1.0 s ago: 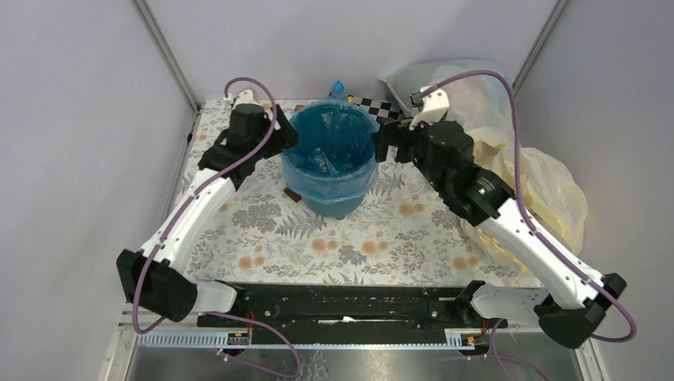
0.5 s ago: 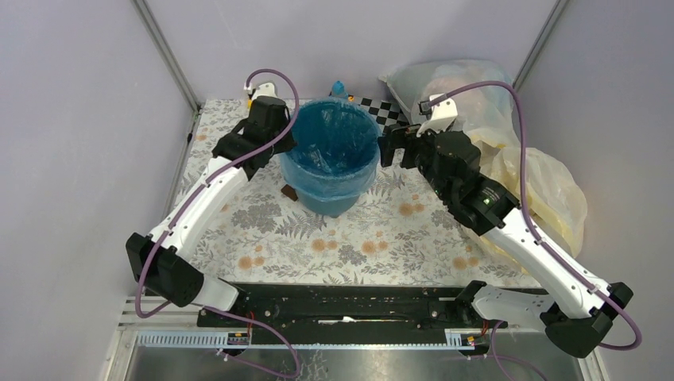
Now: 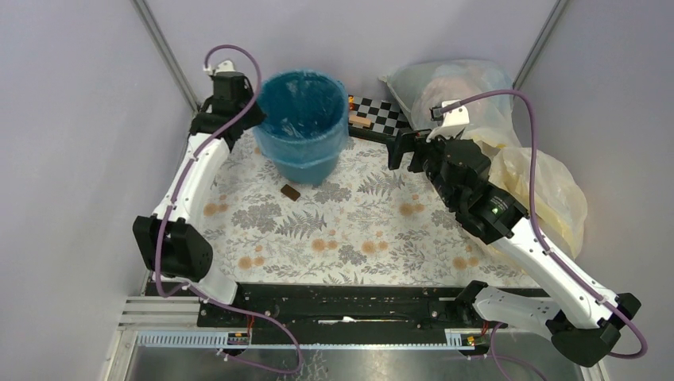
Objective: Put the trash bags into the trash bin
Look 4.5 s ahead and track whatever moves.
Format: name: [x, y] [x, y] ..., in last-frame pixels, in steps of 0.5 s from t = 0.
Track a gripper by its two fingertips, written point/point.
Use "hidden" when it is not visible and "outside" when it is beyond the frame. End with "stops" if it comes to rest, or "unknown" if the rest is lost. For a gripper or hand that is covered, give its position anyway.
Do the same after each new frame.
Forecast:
blue bin lined with blue bag: [301, 125] [270, 110] [274, 106] stops
robot's left gripper: [260, 113]/[260, 113] [229, 106]/[229, 106] [223, 101]/[242, 82] [214, 120]/[231, 97] [223, 175]/[238, 154] [222, 186]/[239, 166] [218, 185]/[239, 169] [218, 189]/[244, 179] [229, 186]/[256, 181] [236, 184]/[264, 181]
robot's right gripper: [389, 139]/[424, 134] [392, 141]/[428, 138] [391, 147]/[427, 145] [375, 166]/[407, 159] [388, 188]/[416, 183] [426, 178]/[453, 184] [439, 182]/[468, 186] [442, 187]/[471, 191] stops

